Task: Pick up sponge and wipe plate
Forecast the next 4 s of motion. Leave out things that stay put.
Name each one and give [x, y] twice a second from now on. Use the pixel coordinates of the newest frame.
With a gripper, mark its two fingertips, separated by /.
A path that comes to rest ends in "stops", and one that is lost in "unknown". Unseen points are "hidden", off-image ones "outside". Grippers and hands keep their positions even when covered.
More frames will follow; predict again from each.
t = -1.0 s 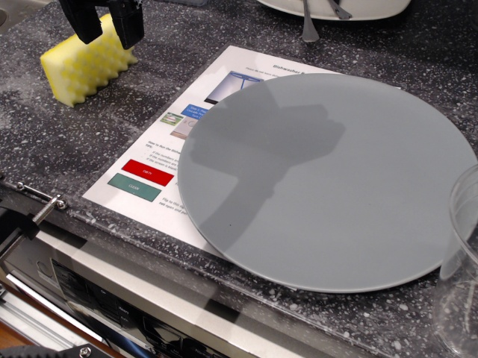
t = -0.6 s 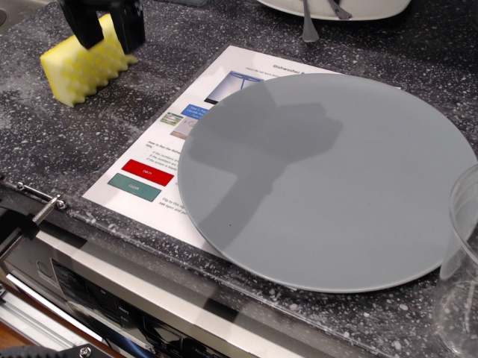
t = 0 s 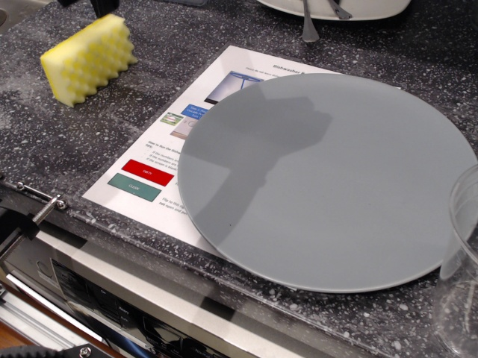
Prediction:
yellow sponge: [89, 60] [89, 60] [89, 60] [91, 60] [104, 61] [162, 67] [230, 107] [236, 130] [249, 140]
black robot gripper: [66, 4]/[106, 15] [68, 15]/[106, 28] [75, 38]/[113, 53] [79, 42]/[108, 57] [89, 40]/[111, 52] [147, 43]/[170, 54] [217, 78]/[240, 89] [226, 105]/[249, 115] [248, 118]/[271, 127]

